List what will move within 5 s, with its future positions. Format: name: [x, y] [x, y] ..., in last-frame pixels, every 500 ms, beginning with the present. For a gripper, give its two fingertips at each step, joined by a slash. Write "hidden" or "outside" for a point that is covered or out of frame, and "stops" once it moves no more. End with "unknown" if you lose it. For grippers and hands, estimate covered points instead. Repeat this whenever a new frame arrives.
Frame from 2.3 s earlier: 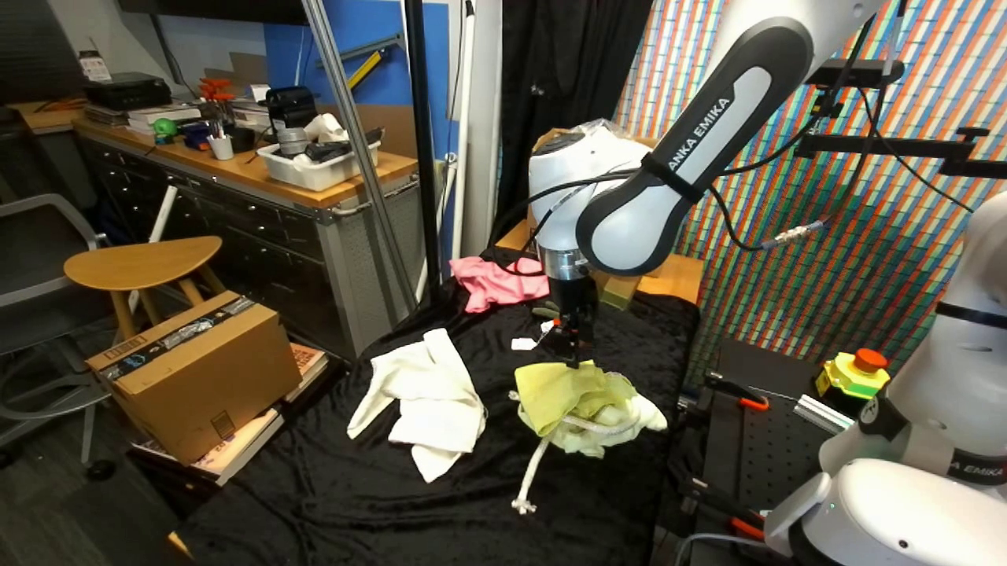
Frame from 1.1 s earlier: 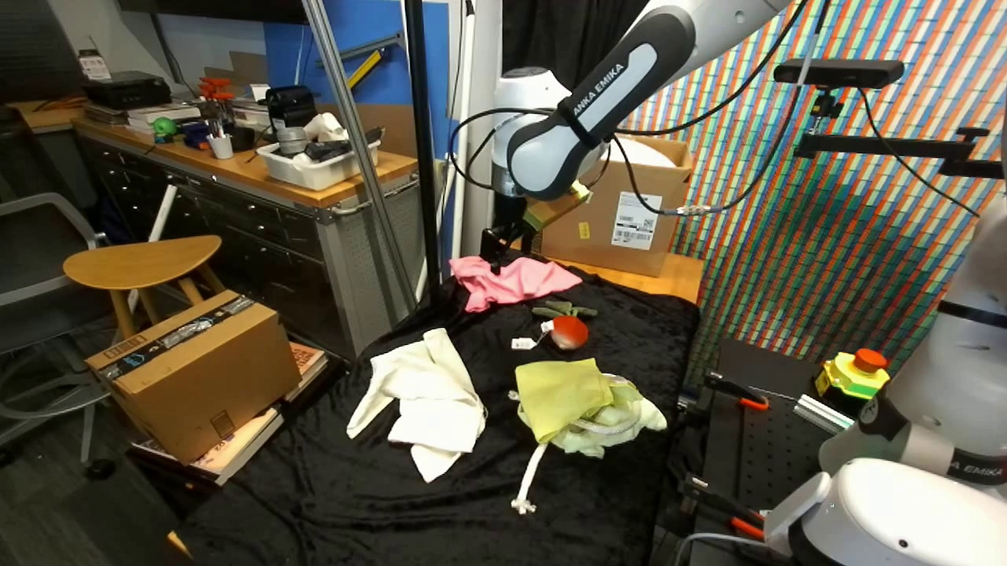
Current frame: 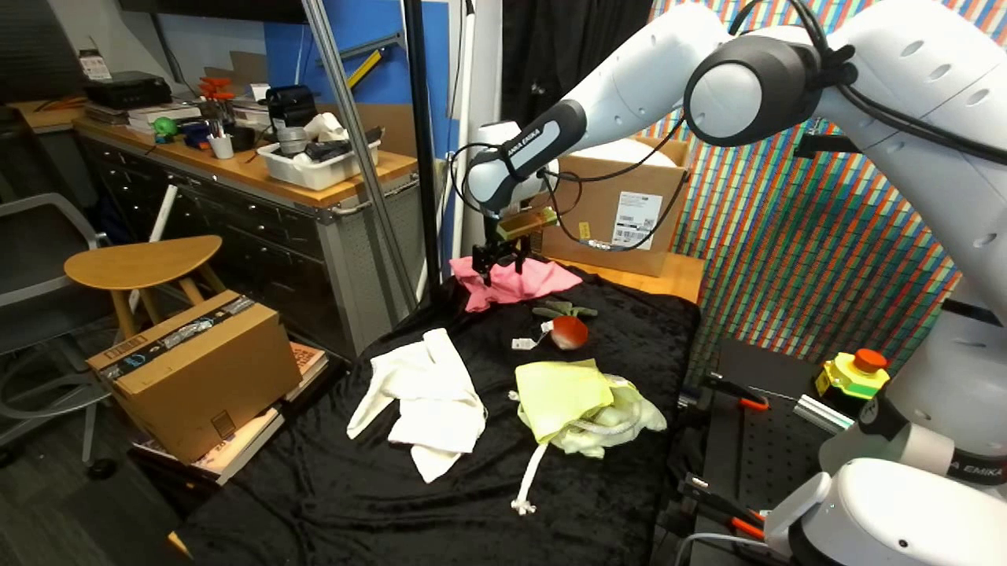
gripper: [519, 273]/[491, 285] [529, 276]/[500, 286] [537, 279]/[508, 288] [542, 279]/[512, 285] [542, 278]/[512, 284] [535, 284]/[521, 287] [529, 286]/[528, 286] [511, 271]/[510, 271] [504, 254]/[503, 254] [509, 249]/[508, 249] [523, 235]/[522, 235]

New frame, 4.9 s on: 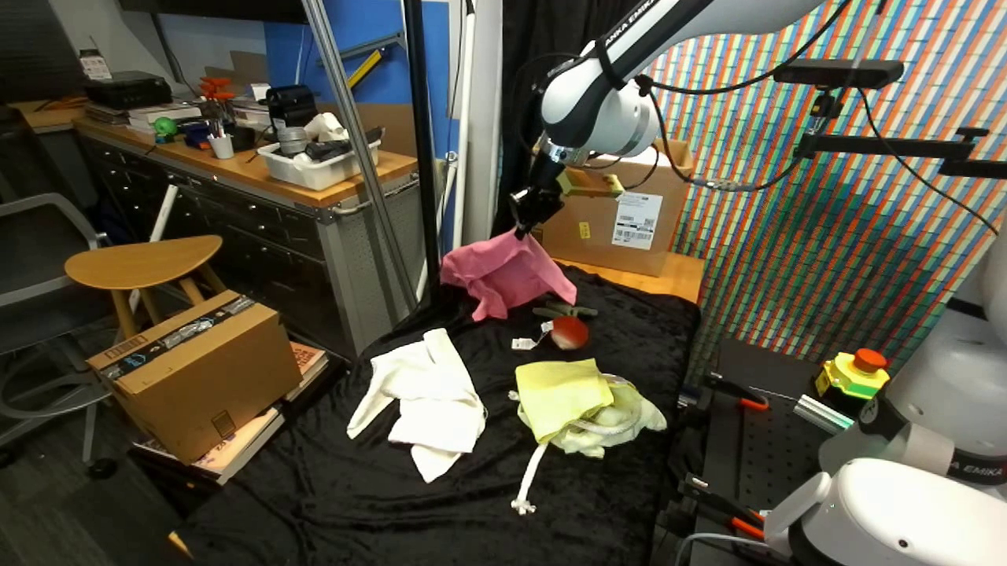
pink cloth: [508, 274] [520, 284] [541, 281] [562, 278] [577, 277] [576, 283] [555, 351] stops
gripper: [521, 238]/[520, 238] [539, 224]/[538, 224] [567, 212]/[566, 212] [590, 188]/[588, 188] [596, 169]/[594, 169] [594, 194]/[590, 195] [607, 208]/[584, 210] [600, 209]/[568, 215] [536, 250]/[508, 270] [490, 310]/[467, 342] [472, 337]/[449, 371]

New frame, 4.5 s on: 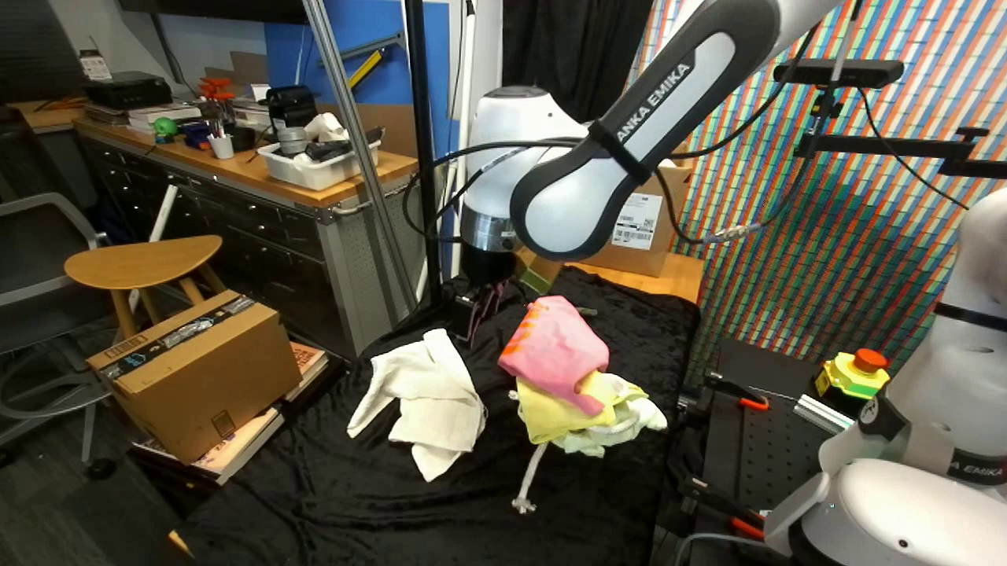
white cloth: [425, 401] [425, 401] [425, 401] [425, 401] [425, 401] [425, 401] [425, 401] [425, 401] [425, 399] [425, 394] [433, 366]
gripper: [488, 313]/[466, 345] [472, 339]/[448, 373] [467, 369]/[441, 405] [466, 383]/[441, 419] [463, 385]/[438, 420] [461, 384]/[434, 418] [460, 388]/[435, 420] [454, 397]/[445, 408] [451, 395]/[450, 397] [452, 378]/[450, 380] [465, 329]/[463, 330]

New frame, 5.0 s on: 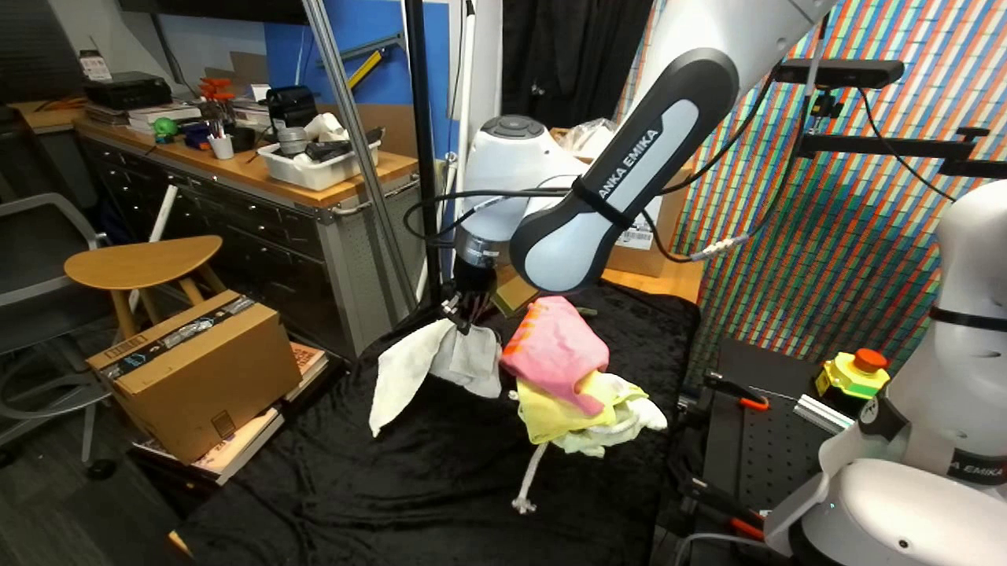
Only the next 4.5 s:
white cloth: [433, 366] [471, 346] [515, 346] [544, 343] [556, 353] [557, 380] stops
gripper: [465, 329]/[463, 330] [492, 292]/[490, 293] [533, 297]/[531, 298] [569, 287]/[567, 288] [591, 278]/[581, 284] [601, 274]/[574, 295] [590, 284]/[568, 313] [605, 297]/[589, 327] [576, 255]/[552, 274] [576, 251]/[551, 269]

